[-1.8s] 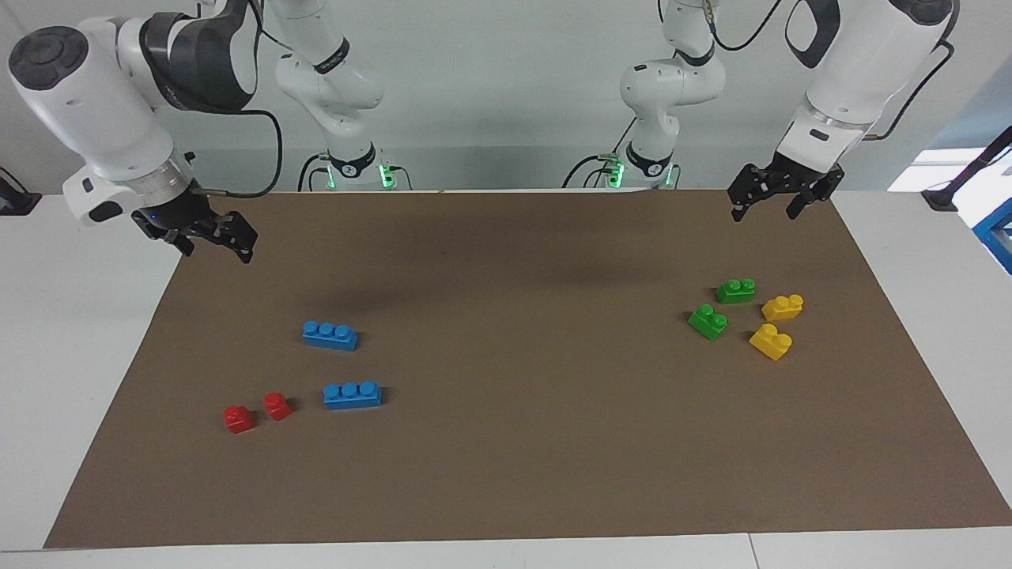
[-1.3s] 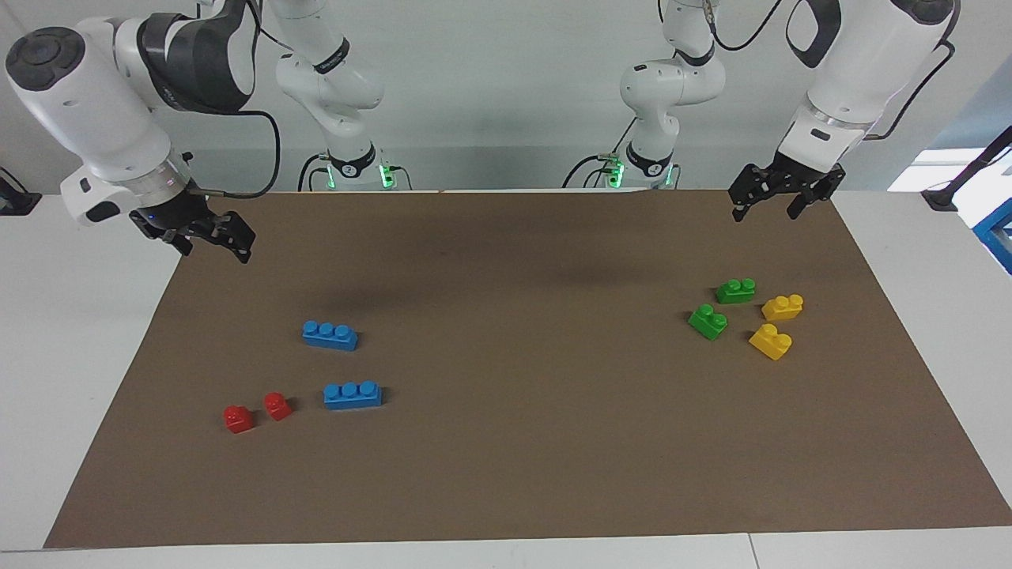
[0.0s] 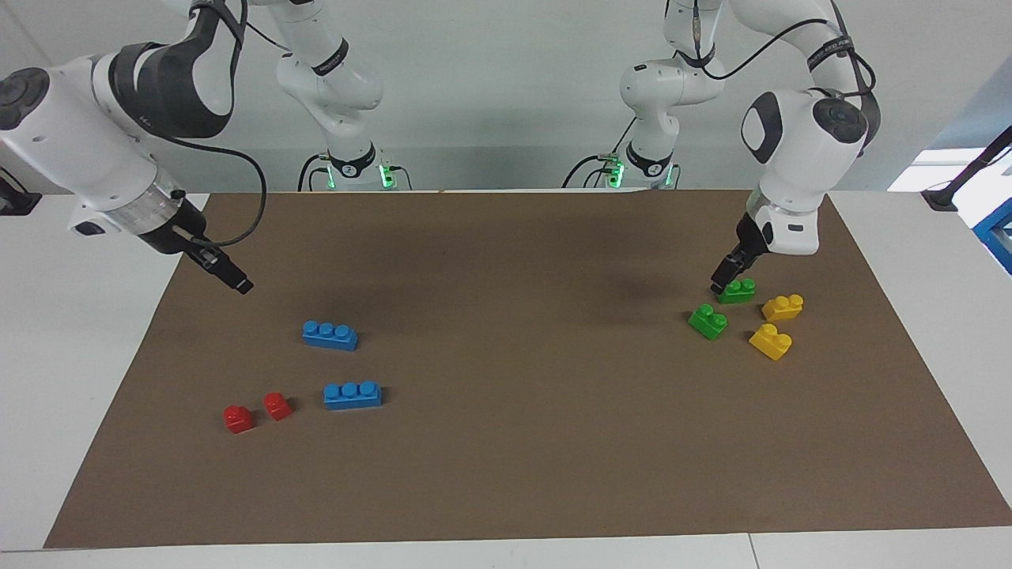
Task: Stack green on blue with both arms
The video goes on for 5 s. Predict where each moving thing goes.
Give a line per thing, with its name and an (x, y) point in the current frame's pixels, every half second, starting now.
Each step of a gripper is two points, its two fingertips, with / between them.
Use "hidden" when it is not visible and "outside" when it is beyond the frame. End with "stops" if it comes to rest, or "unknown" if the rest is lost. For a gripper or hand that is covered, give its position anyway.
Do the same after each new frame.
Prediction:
long blue brick: (353, 395) (353, 395) (353, 395) (353, 395) (353, 395) (353, 395) (353, 395) (353, 395) (353, 392) (355, 387) (405, 373)
green brick: (707, 321) (707, 321) (707, 321) (707, 321) (707, 321) (707, 322) (708, 318) (683, 301) (645, 286) (629, 281) (620, 278)
robot's left gripper: (719, 291)/(744, 267) (711, 323)/(728, 294) (710, 333)/(728, 306) (708, 342)/(726, 314) (705, 342)/(722, 316) (711, 338)/(717, 328) (716, 338)/(723, 328) (691, 317)/(698, 305) (656, 303)/(658, 289) (637, 297)/(635, 282) (634, 296)/(633, 281)
robot's right gripper: (221, 266)/(247, 288) (256, 304)/(263, 333) (278, 339)/(276, 372) (317, 358)/(317, 392) (328, 371)/(327, 405) (337, 384)/(336, 417) (342, 379)/(341, 417) (339, 376)/(339, 413) (342, 374)/(342, 408) (336, 384)/(336, 400) (382, 372)/(381, 389)

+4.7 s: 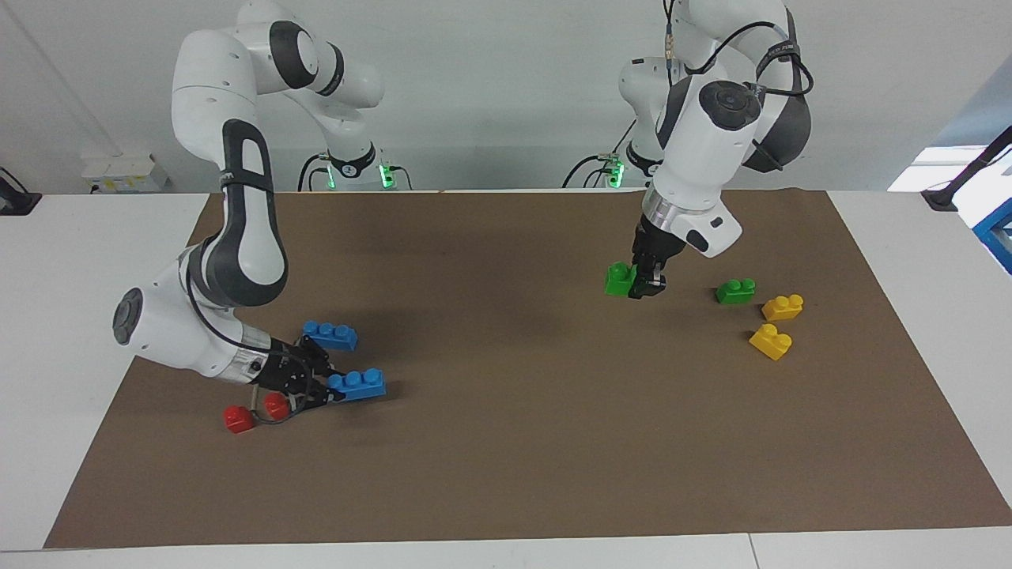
long blue brick: (357, 384) (442, 364) (527, 345) (544, 346) (541, 347) stops
green brick: (625, 280) (616, 277) (607, 275) (584, 273) (569, 285) (556, 306) (548, 325) (544, 329) (543, 333) stops
robot's left gripper: (636, 297)/(634, 282) (632, 295)/(630, 280) (620, 291)/(618, 276) (595, 288)/(593, 273) (577, 302)/(576, 288) (568, 319)/(567, 304) (557, 341)/(557, 327) (551, 343)/(551, 329) (554, 350)/(554, 337) stops
robot's right gripper: (342, 381)/(341, 397) (423, 363)/(422, 380) (509, 339)/(511, 356) (532, 339)/(533, 353) (524, 342)/(525, 356) stops

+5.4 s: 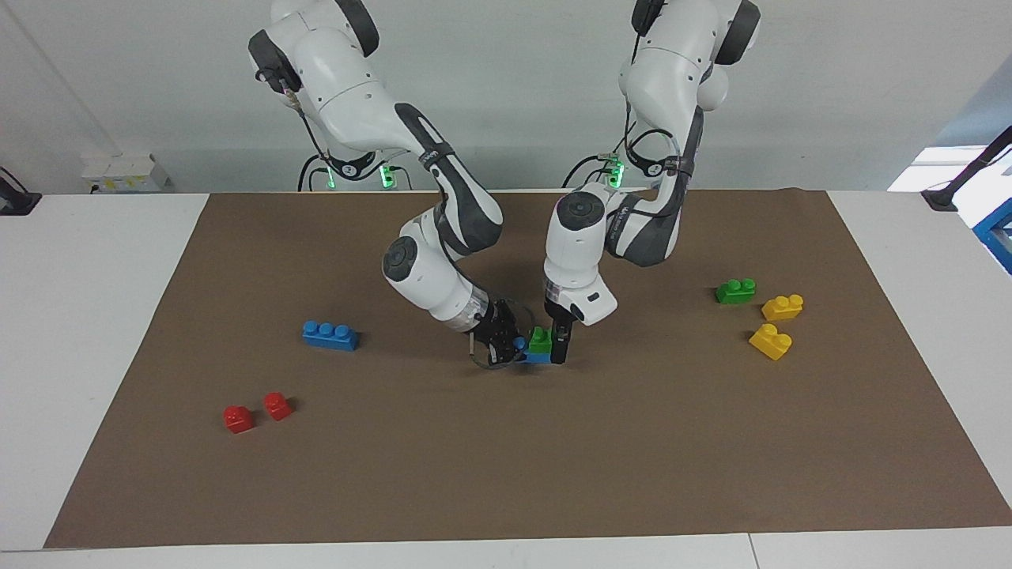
robot's left gripper: (558, 362)/(561, 328) (588, 338)/(591, 301) (636, 308)/(640, 271) (697, 285)/(716, 253) (736, 258)/(777, 244) (728, 244)/(775, 236) (736, 238)/(785, 232) (735, 235)/(784, 231) (734, 225)/(783, 221) stops
robot's right gripper: (522, 345)/(522, 359) (522, 342)/(522, 362) (514, 334)/(514, 372) (462, 345)/(458, 387) (366, 332)/(370, 370) (285, 303)/(314, 322) (235, 256)/(284, 261) (264, 223)/(318, 222) (292, 213)/(346, 209) (287, 209)/(342, 205) (273, 211)/(322, 209)

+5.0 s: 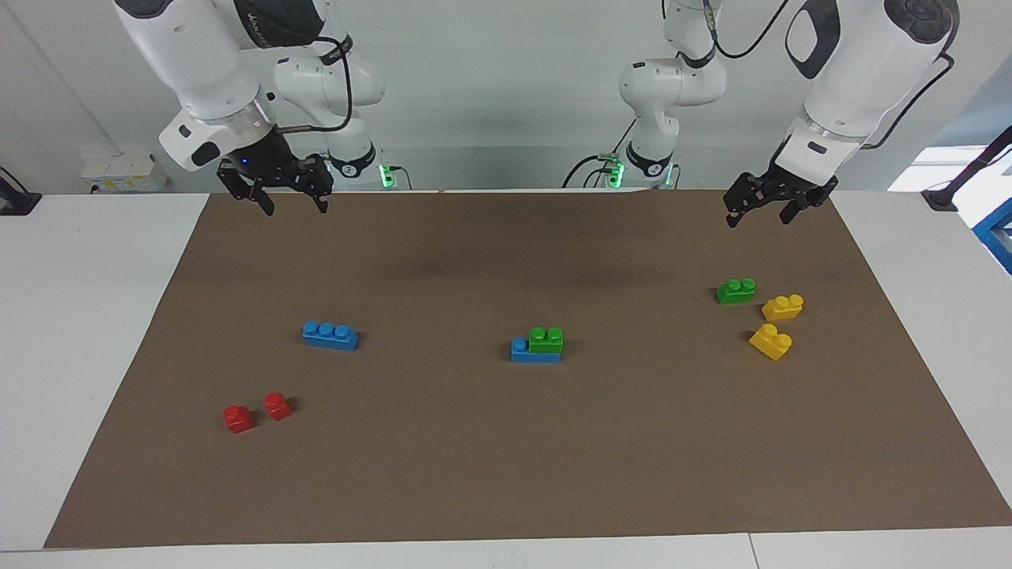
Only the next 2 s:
robot's right gripper: (273, 211)/(322, 209) (249, 215)/(300, 217) (241, 212)/(296, 216) stops

